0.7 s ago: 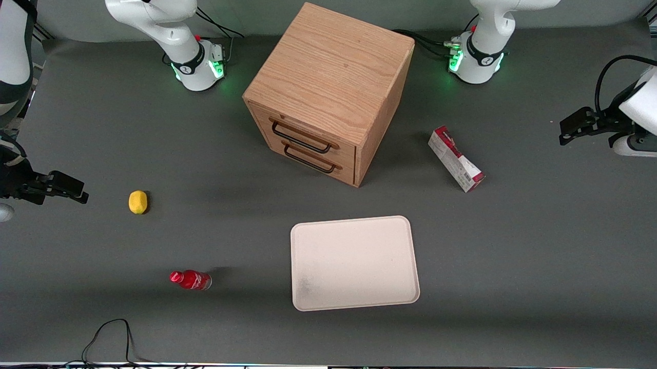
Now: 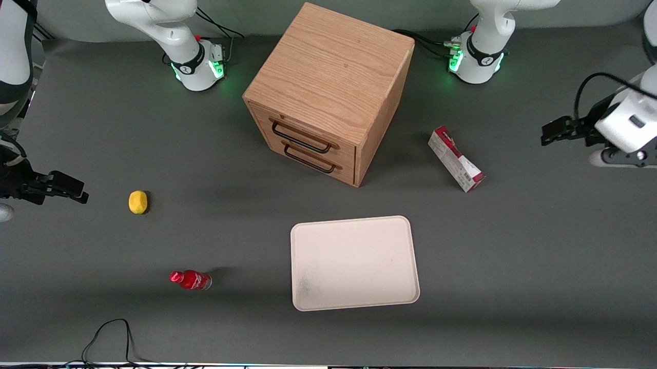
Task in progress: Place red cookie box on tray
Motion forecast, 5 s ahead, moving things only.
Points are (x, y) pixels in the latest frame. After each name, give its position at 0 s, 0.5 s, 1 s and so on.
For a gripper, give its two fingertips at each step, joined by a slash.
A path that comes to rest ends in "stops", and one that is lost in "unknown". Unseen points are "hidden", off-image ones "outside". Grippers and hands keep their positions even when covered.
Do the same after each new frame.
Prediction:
red cookie box: (456, 159) (456, 159) (456, 159) (456, 159) (456, 158) (456, 157) (460, 165) (470, 191) (453, 220) (419, 239) (405, 247)
gripper: (544, 142)/(585, 142) (483, 161)/(513, 147) (465, 161)/(489, 144) (458, 164)/(478, 147) (456, 165)/(468, 154) (458, 161)/(460, 159) (461, 166)/(463, 165) (478, 192)/(480, 191) (453, 226)/(455, 226) (420, 245)/(422, 244) (402, 252)/(404, 252)

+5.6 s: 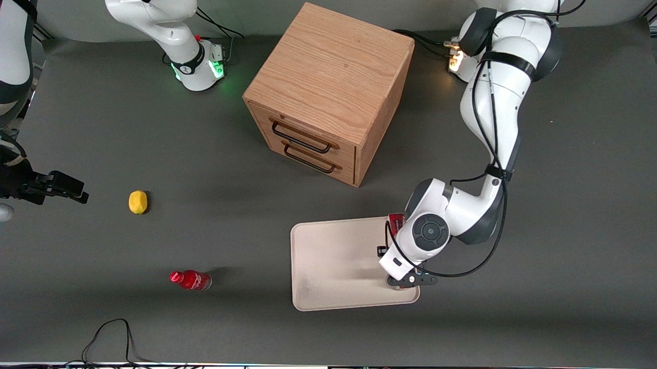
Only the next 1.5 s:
gripper: (389, 256)/(405, 255) (396, 261)/(429, 259) (486, 221)/(525, 219) (529, 152)/(574, 150)

